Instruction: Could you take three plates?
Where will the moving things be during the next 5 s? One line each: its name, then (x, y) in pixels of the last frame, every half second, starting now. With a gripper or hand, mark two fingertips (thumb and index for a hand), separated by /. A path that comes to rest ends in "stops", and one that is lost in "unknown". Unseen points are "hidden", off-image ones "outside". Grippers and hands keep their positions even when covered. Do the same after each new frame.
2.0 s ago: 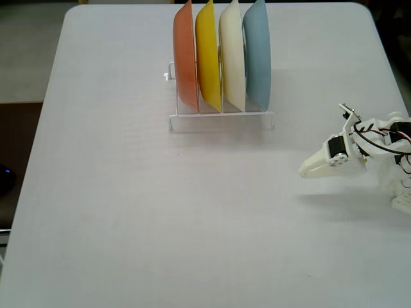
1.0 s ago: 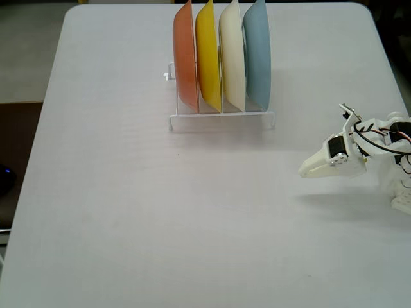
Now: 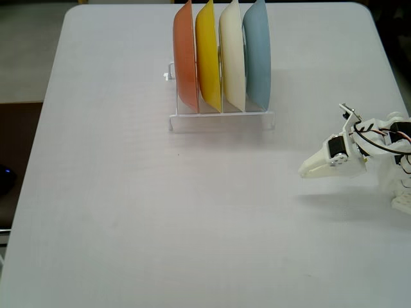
blue plate: (258, 55) (258, 55) (258, 55) (258, 55) (258, 55) (258, 55) (258, 55) (258, 55) (266, 47) (279, 34) (306, 34)
gripper: (299, 169)/(299, 169) (299, 169)/(299, 169) (299, 169)/(299, 169) (300, 170)/(300, 170) (295, 122)/(295, 122) (275, 55)/(269, 50) (279, 38)/(266, 29) (266, 39)/(253, 33) (268, 22)/(268, 22) outside outside

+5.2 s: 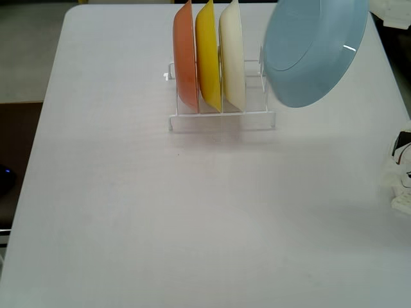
blue plate: (317, 35) (283, 62) (248, 90) (242, 101) (237, 106) (178, 150) (36, 255) hidden hidden hidden hidden
cream plate: (232, 55) (232, 55) (232, 55) (232, 55) (232, 55) (232, 55) (232, 55) (232, 55) (232, 55) (235, 44) (238, 30)
human hand: outside outside outside (105, 77)/(124, 90) (163, 89)/(174, 81) (162, 89)/(172, 82) outside outside outside outside outside
gripper: outside (306, 16)/(307, 15) (292, 22)/(293, 21) (279, 39)/(280, 38) (278, 42)/(279, 41) (260, 53)/(264, 33) (276, 6)/outside (265, 12)/outside (250, 23)/(237, 8) (236, 29)/(228, 19) (240, 3)/(239, 2)

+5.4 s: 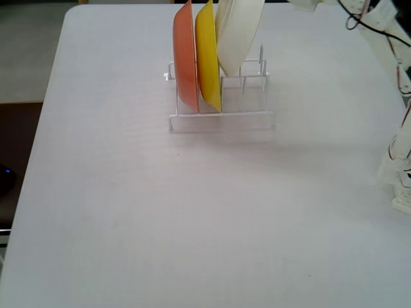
cream plate: (240, 19) (274, 14) (279, 55) (268, 112) (260, 113) (257, 112) (241, 116) (162, 135) (0, 71) hidden hidden
human hand: outside outside outside outside outside (165, 176)/(182, 197) (204, 167)/(212, 192) (159, 199)/(166, 226) outside outside outside
gripper: outside outside outside (316, 33)/(317, 33) (309, 40)/(310, 39) (301, 42)/(301, 41) (292, 49)/(300, 38) (285, 41)/(302, 15) (254, 19)/(254, 18) (233, 28)/(219, 12) (222, 33)/(209, 19)

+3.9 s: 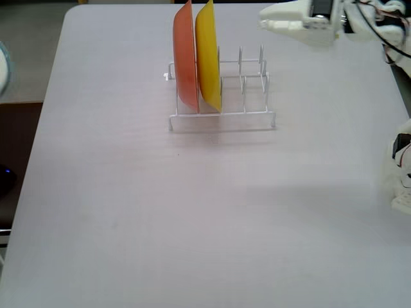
yellow plate: (208, 56) (208, 56) (208, 56) (209, 56) (220, 51) (248, 38) (270, 50) (260, 62) (251, 75) (246, 79) (243, 76)
human hand: outside outside outside outside outside outside outside outside outside (95, 213)/(110, 221) (207, 155)/(215, 166)
gripper: (261, 17)/(261, 15) (236, 26)/(224, 11) (224, 31)/(211, 16) (215, 40)/(209, 33) (224, 19)/(223, 18) outside (294, 6)/(294, 5) (315, 8)/(316, 7) (321, 10)/(322, 10) (318, 13)/(319, 13) (312, 13)/(313, 12)

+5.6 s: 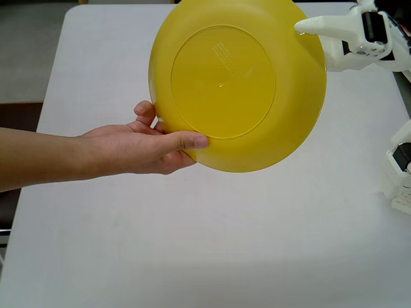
yellow plate: (238, 80) (175, 91) (111, 103) (51, 106) (0, 77) hidden hidden hidden hidden hidden hidden
human hand: (208, 141)/(204, 154) (139, 141)/(136, 157) (70, 141)/(68, 160) (15, 141)/(13, 162) outside outside outside outside outside outside outside
gripper: (295, 23)/(303, 18) (275, 29)/(300, 2) (268, 61)/(269, 31) (277, 76)/(274, 47) (294, 109)/(292, 85) (300, 130)/(298, 110) (297, 152)/(297, 150) (296, 166)/(296, 166) (299, 170)/(299, 170) stops

